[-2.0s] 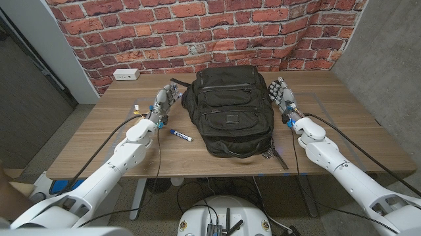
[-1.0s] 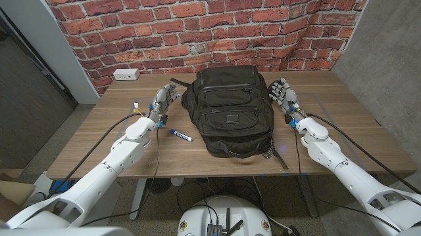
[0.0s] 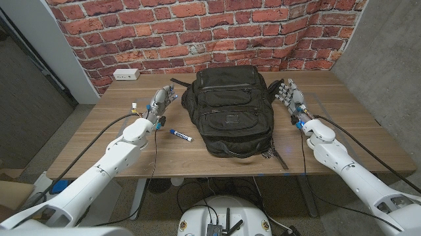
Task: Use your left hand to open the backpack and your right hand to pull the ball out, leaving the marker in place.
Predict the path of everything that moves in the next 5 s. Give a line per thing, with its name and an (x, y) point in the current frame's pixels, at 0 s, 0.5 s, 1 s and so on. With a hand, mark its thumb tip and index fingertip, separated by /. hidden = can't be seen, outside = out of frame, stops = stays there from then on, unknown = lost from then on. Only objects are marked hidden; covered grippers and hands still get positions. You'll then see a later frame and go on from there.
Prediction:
left robot hand: (177, 96)/(173, 85) (175, 96)/(174, 85) (176, 95)/(176, 84) (177, 90)/(179, 83) (180, 89)/(180, 82) (184, 93)/(184, 82) (188, 98)/(189, 84) (190, 105)/(194, 87) (192, 112)/(198, 92) (192, 116)/(202, 96) (192, 122)/(203, 100)

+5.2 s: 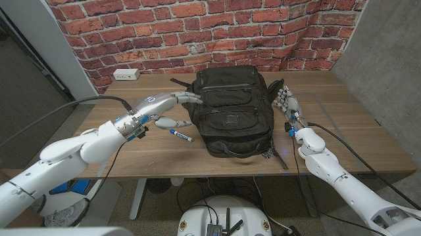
left robot hand: (191, 124)/(203, 102) (192, 129)/(204, 106) (192, 134)/(206, 111) (192, 138)/(208, 116) (194, 140)/(209, 117) (197, 142)/(210, 119) (199, 142)/(211, 119) (202, 142)/(212, 120) (204, 141)/(213, 121) (204, 139)/(213, 123) (204, 136)/(212, 124)

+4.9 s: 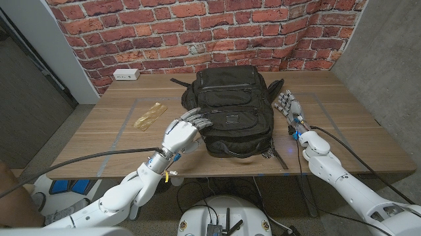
left robot hand: (204, 137)/(212, 124) (203, 134)/(211, 123) (203, 130)/(209, 123) (202, 127)/(208, 122) (202, 123)/(207, 118) (204, 118)/(208, 112) (205, 111)/(210, 106) (207, 105)/(212, 99) (209, 98)/(214, 93) (208, 91)/(214, 87) (207, 84)/(213, 80)

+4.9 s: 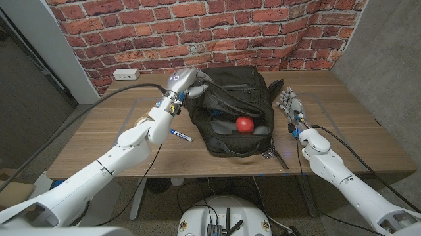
left robot hand: (207, 85)/(212, 81) (208, 80)/(214, 76) (210, 75)/(214, 70) (210, 70)/(214, 65) (209, 66)/(212, 60) (210, 63)/(211, 57) (210, 59)/(210, 54) (211, 57)/(210, 51) (212, 56)/(211, 50) stops
right robot hand: (289, 88)/(283, 92) (290, 87)/(285, 91) (292, 88)/(287, 91) (293, 87)/(289, 90) (295, 88)/(291, 90) (295, 90)/(293, 90) (295, 92)/(295, 90) (294, 94)/(296, 91) (293, 95)/(294, 92) (291, 96)/(292, 92) (289, 97)/(290, 93)

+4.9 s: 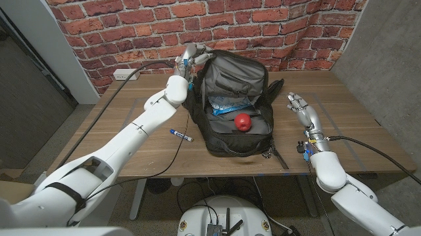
right robot hand: (289, 96)/(291, 93) (287, 100)/(289, 95) (280, 103)/(285, 96) (272, 106)/(278, 96) (266, 109)/(273, 95) (261, 113)/(267, 96) (257, 116)/(262, 97) (253, 119)/(256, 97) (248, 121)/(250, 97) (244, 123)/(245, 96) (241, 124)/(241, 97)

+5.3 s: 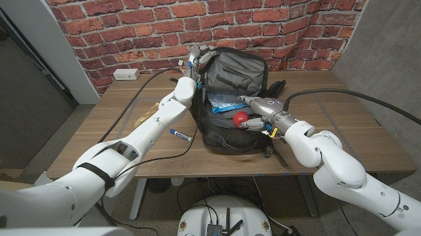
right robot hand: (239, 125)/(239, 97) (237, 125)/(237, 98) (236, 127)/(235, 100) (237, 125)/(235, 100) (237, 125)/(235, 100) (236, 125)/(235, 102) (237, 124)/(236, 103) (238, 124)/(237, 104) (239, 125)/(238, 106) stops

